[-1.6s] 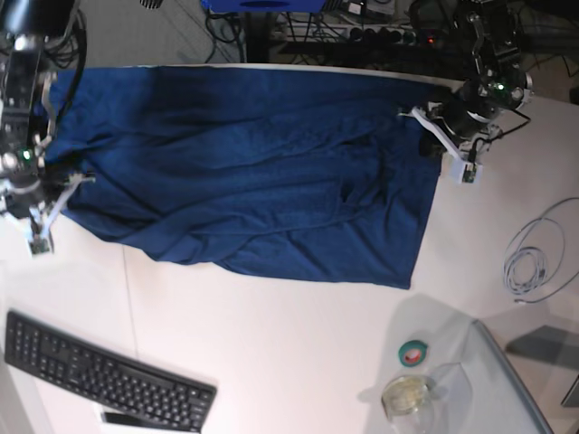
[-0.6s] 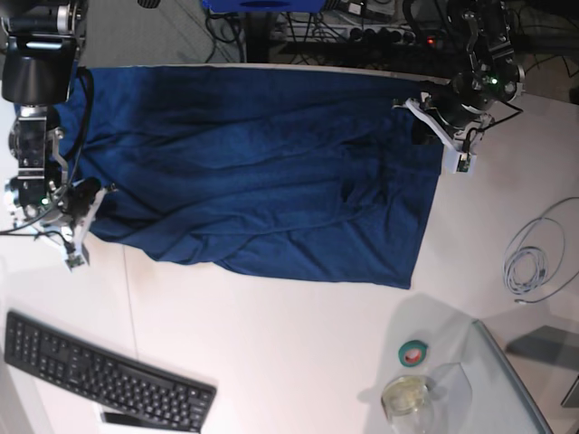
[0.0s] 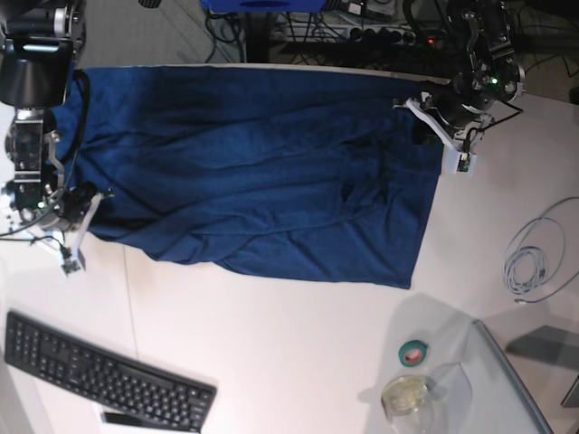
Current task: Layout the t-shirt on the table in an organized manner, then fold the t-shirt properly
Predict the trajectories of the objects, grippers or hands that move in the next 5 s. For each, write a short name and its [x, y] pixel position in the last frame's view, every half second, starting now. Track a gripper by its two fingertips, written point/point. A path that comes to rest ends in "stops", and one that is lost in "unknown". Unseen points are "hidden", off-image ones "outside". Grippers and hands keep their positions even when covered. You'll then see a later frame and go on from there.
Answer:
robot's left gripper: [415, 139]/[415, 139] [416, 139]/[415, 139] [435, 144]/[435, 144] [432, 157]/[431, 157] [421, 149]/[421, 149] [440, 164]/[440, 164] [437, 269]/[437, 269] [428, 297]/[400, 304] [433, 272]/[403, 280] [422, 264]/[421, 264] [433, 243]/[432, 243]
robot's right gripper: [79, 230]/[79, 230] [73, 248]/[73, 248] [73, 239]/[67, 240] [33, 216]/[16, 216] [55, 155]/[55, 155] [48, 168]/[48, 168] [109, 279]/[82, 284] [120, 271]/[93, 275] [114, 258]/[87, 263] [112, 247]/[85, 253] [111, 246]/[84, 252]

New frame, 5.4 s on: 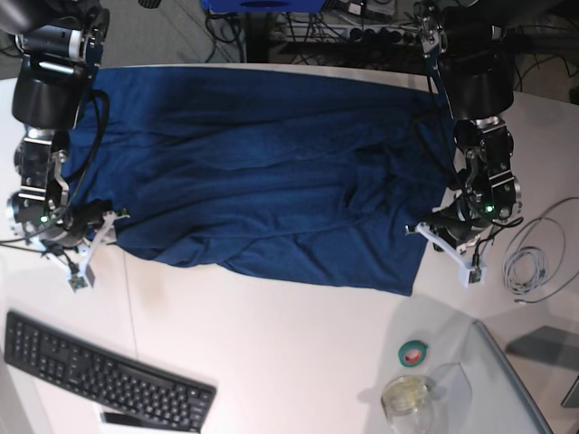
robot's left gripper: [436, 246]/[435, 246] [431, 249]/[405, 254] [418, 246]/[417, 246] [429, 223]/[428, 223] [444, 229]/[425, 230] [447, 259]/[424, 262] [432, 255]/[410, 260] [420, 256]/[419, 256] [417, 259]/[417, 259] stops
robot's right gripper: [112, 243]/[85, 249] [113, 239]/[86, 244] [112, 239]/[86, 244] [112, 239]/[85, 244] [113, 239]/[86, 244] [113, 239]/[86, 245] [113, 239]/[86, 245] [116, 246]/[90, 254] [137, 260]/[112, 267] [160, 258]/[135, 263] [139, 270]/[138, 270]

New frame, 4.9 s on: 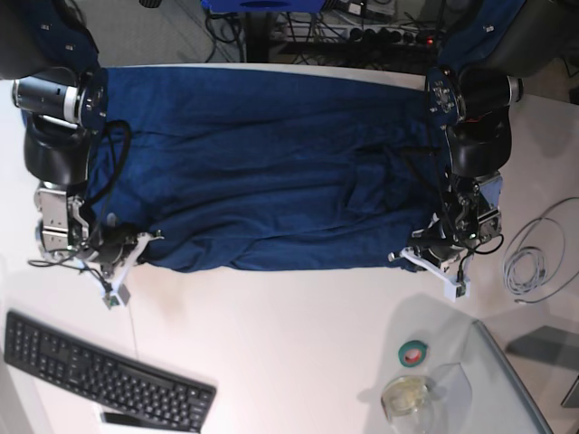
dark blue t-shirt: [251, 165] [249, 169] [249, 169] [250, 168] [250, 168] [250, 168] [250, 168] [250, 168] [250, 168] [243, 171] [239, 161]
robot's left gripper: [417, 260]/[416, 260] [411, 293]/[410, 293] [411, 290]/[410, 290] [409, 285]/[408, 285] [408, 284]/[408, 284] [408, 283]/[408, 283] [409, 283]/[408, 283] [408, 283]/[407, 283] [408, 283]/[407, 283] [411, 289]/[410, 289] [424, 276]/[423, 276]
robot's right gripper: [143, 264]/[143, 264] [113, 279]/[112, 280] [127, 247]/[126, 247] [100, 257]/[74, 265] [108, 260]/[84, 266] [141, 244]/[119, 248] [118, 271]/[117, 272] [136, 269]/[113, 276] [170, 255]/[147, 261] [140, 267]/[137, 268] [140, 242]/[137, 243]

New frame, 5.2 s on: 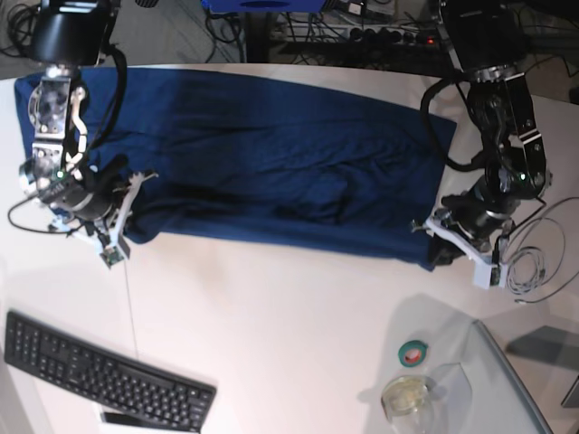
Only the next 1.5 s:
dark blue t-shirt: [237, 157] [231, 148] [233, 146] [236, 145]
robot's left gripper: [433, 258]/[432, 258] [431, 219]/[430, 219] [412, 191]/[411, 191] [412, 189]/[411, 189]
robot's right gripper: [133, 226]/[130, 227] [158, 167]/[155, 168] [156, 159]/[142, 164] [72, 207]/[47, 199]

